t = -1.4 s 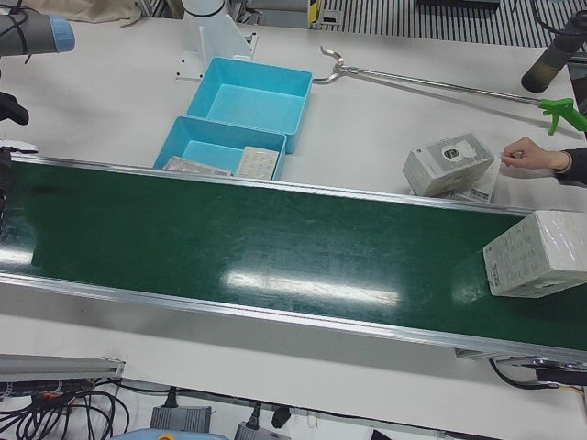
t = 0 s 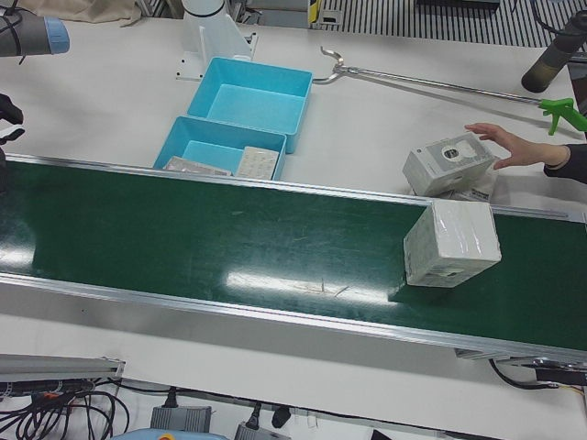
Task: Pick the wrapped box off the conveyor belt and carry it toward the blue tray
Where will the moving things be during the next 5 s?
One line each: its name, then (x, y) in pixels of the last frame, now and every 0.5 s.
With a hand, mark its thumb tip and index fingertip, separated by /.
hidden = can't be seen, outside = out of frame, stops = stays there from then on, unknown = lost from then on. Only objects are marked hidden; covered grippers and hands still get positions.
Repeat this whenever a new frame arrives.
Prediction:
large white plastic-wrapped box: (450, 244) (421, 240) (393, 236) (367, 233) (340, 230) (303, 226) (266, 222) (231, 218) (207, 215) (184, 213) (155, 210)
grey printed plastic-wrapped box: (448, 165) (515, 157) (558, 157) (568, 165) (578, 173) hidden hidden hidden hidden hidden hidden
five-fingered robot hand: (23, 130)/(0, 203) (19, 128)/(0, 202) (16, 132)/(0, 205) (16, 143)/(0, 214) (16, 153)/(0, 222) (15, 152)/(0, 221) (14, 151)/(0, 221) (13, 149)/(0, 220) (18, 149)/(0, 219) (23, 149)/(0, 218) (26, 148)/(0, 218)
human hand: (494, 168)/(465, 126) (522, 182)/(504, 144) (535, 190)/(527, 157) (529, 190)/(528, 163) (524, 189)/(529, 169) (522, 189)/(528, 169) stops

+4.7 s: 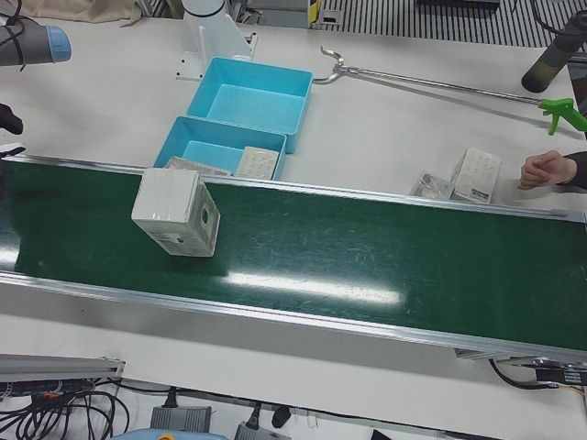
large white plastic-wrapped box: (177, 212) (145, 209) (114, 205) (86, 202) (55, 199) (36, 195) (22, 189) (65, 157) (107, 126) (165, 120) (224, 118)
five-fingered robot hand: (25, 148)/(0, 218) (27, 148)/(0, 218) (28, 149)/(0, 219) (29, 151)/(0, 220) (31, 154)/(0, 222) (30, 157)/(6, 220) (31, 160)/(16, 215) (65, 133)/(57, 180) (98, 106)/(98, 146) (153, 99)/(153, 134) (210, 95)/(210, 125)

